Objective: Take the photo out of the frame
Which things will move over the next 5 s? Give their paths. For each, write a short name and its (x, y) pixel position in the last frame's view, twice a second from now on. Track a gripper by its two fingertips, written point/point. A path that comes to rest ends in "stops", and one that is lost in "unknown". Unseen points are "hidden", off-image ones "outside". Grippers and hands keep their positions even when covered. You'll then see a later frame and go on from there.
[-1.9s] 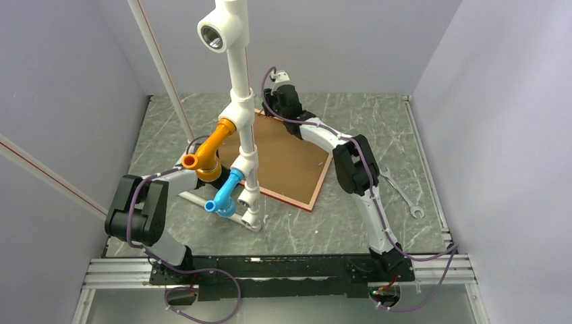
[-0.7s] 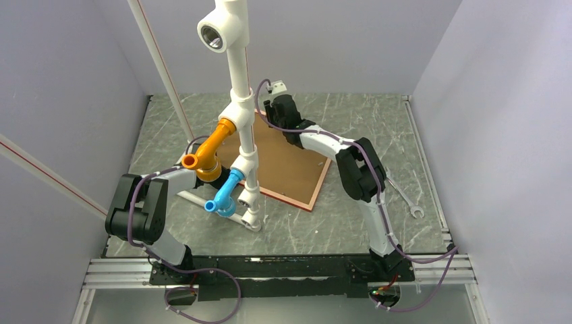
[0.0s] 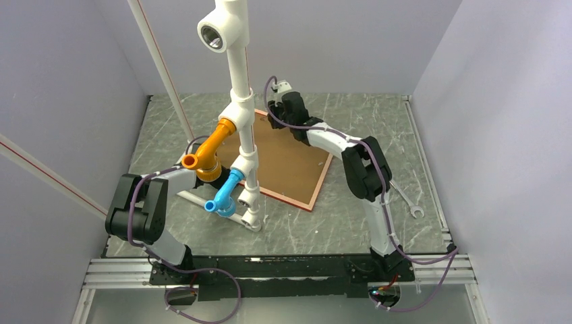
red picture frame: (279, 158) (279, 158) (287, 154) (292, 151) (292, 151) (292, 151) (292, 151) (292, 153) (297, 157) stops
black and yellow screwdriver: (275, 117) (297, 115) (307, 131) (310, 136) (310, 141) (308, 140) (307, 139) (303, 142) (294, 137) (283, 124) (279, 122)
robot's left gripper: (237, 183)/(239, 179) (238, 183)/(239, 180) (246, 173)/(248, 171) (247, 168)/(250, 168) (233, 165)/(250, 163) (247, 175)/(260, 161) (250, 175)/(256, 168) (252, 170)/(255, 168) stops
robot's right gripper: (269, 119)/(276, 116) (293, 115)/(301, 113) (303, 136)/(311, 135) (306, 134)/(313, 133) (305, 140)/(313, 139) (305, 137)/(312, 135) (305, 139)/(313, 138) (303, 141)/(310, 139) (292, 138)/(298, 136) (277, 118)/(284, 117) (274, 119)/(281, 118)

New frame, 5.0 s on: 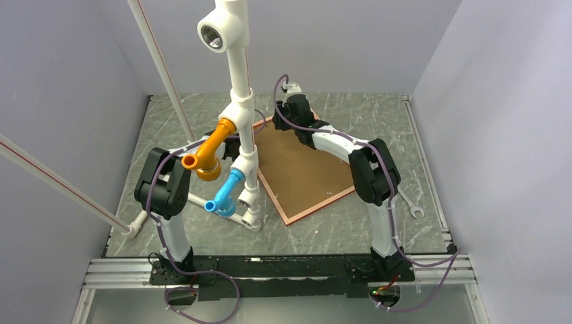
black and yellow screwdriver: (279, 122) (277, 120) (283, 123) (303, 134) (288, 148) (270, 142) (267, 147) (266, 148) (265, 150) stops
robot's left gripper: (254, 166)/(255, 166) (254, 166)/(255, 166) (254, 166)/(254, 166) (249, 175)/(260, 172) (237, 155)/(250, 150) stops
robot's right gripper: (274, 120)/(280, 118) (273, 116)/(280, 115) (282, 121)/(289, 119) (302, 131)/(309, 130) (285, 148)/(292, 147) (264, 141)/(271, 139) (263, 148)/(269, 145) (262, 146)/(268, 143) (259, 149)/(265, 146) (261, 154)/(268, 150) (263, 157)/(270, 153)

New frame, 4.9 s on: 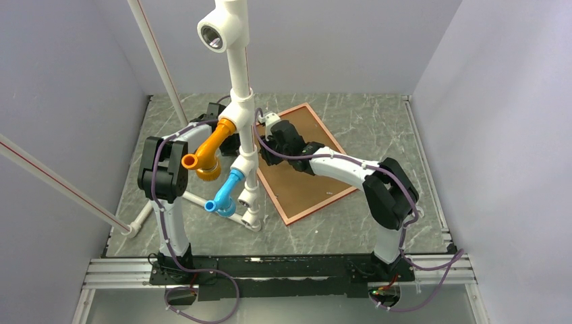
black and yellow screwdriver: (265, 154) (266, 156) (267, 156) (266, 154) (265, 155) (265, 156) (270, 157) (284, 167) (289, 179) (287, 185) (287, 188)
robot's left gripper: (238, 155)/(247, 151) (238, 155)/(247, 151) (237, 155)/(247, 151) (237, 155)/(247, 151) (237, 155)/(247, 151) (237, 155)/(247, 151) (237, 155)/(248, 151) (238, 156)/(249, 150) (244, 167)/(256, 161) (249, 170)/(258, 165) (248, 170)/(258, 165)
robot's right gripper: (263, 156)/(269, 153) (265, 158)/(271, 154) (266, 158)/(272, 154) (263, 156)/(269, 152) (264, 156)/(270, 151) (262, 159)/(268, 154) (270, 154)/(277, 150) (284, 166)/(291, 162) (291, 182)/(298, 179) (284, 189)/(291, 185) (286, 194)/(293, 190)

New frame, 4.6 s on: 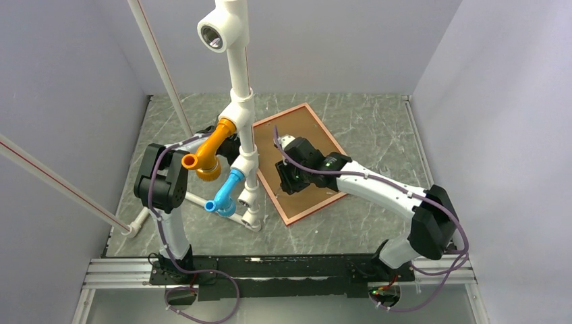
black and yellow screwdriver: (286, 186) (288, 189) (290, 191) (300, 187) (343, 172) (381, 177) (392, 187) (393, 194) stops
robot's left gripper: (249, 170)/(258, 165) (248, 170)/(258, 165) (248, 170)/(258, 165) (248, 170)/(258, 164) (242, 161)/(255, 155) (246, 152)/(257, 147) stops
robot's right gripper: (283, 189)/(290, 185) (287, 196)/(294, 191) (292, 200)/(299, 195) (299, 199)/(306, 195) (340, 167)/(349, 165) (385, 175)/(391, 181) (383, 185)/(385, 192) (389, 190)/(390, 197) (388, 196)/(390, 212) (397, 196)/(403, 218) (408, 197)/(418, 222)

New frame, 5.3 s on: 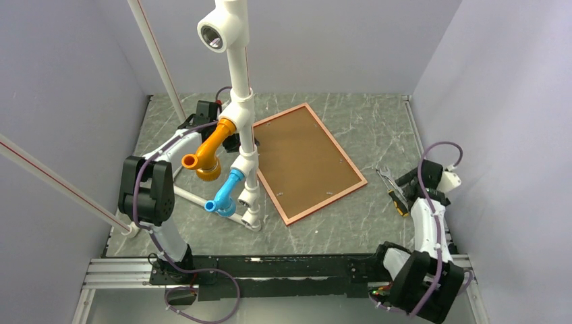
red picture frame: (299, 159) (299, 159) (299, 159) (299, 159) (299, 159) (301, 159) (302, 156) (302, 153) (300, 153) (295, 152) (291, 151)
robot's left gripper: (248, 148)/(259, 143) (245, 147)/(255, 141) (245, 149)/(253, 144) (244, 157)/(252, 148) (245, 162)/(251, 152) (245, 162)/(251, 151) (252, 164)/(259, 151) (262, 168)/(268, 158) (265, 164)/(267, 160) (258, 161)/(260, 157) (252, 158)/(254, 154)
robot's right gripper: (406, 187)/(421, 210) (353, 159)/(379, 167) (284, 203)/(300, 197) (279, 210)/(288, 205) (277, 210)/(282, 207) (280, 207)/(281, 207) (285, 199)/(287, 199) (284, 197)/(285, 197) (283, 197)/(284, 197) (278, 195)/(300, 180) (286, 219)/(299, 194)

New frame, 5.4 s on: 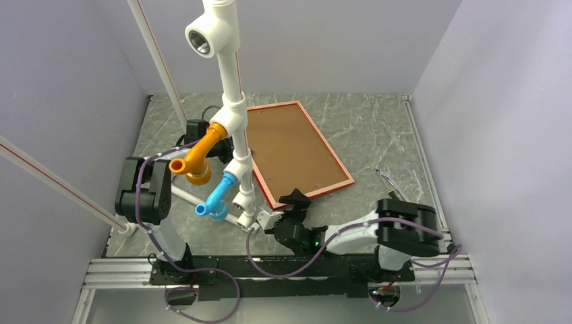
red picture frame: (288, 150) (288, 149) (291, 147) (295, 145) (301, 141) (303, 130) (298, 133) (294, 135) (292, 140) (291, 146) (297, 149)
robot's left gripper: (250, 155)/(252, 152) (250, 155)/(252, 151) (249, 154)/(253, 147) (228, 135)/(235, 127) (218, 137)/(224, 128) stops
robot's right gripper: (284, 209)/(294, 189) (283, 191)/(290, 182) (292, 189)/(294, 185) (304, 183)/(308, 178) (310, 181)/(318, 174) (307, 172)/(318, 165) (310, 168)/(320, 162) (306, 166)/(315, 162) (317, 165)/(321, 164) (325, 175)/(327, 177) (334, 180)/(336, 183)

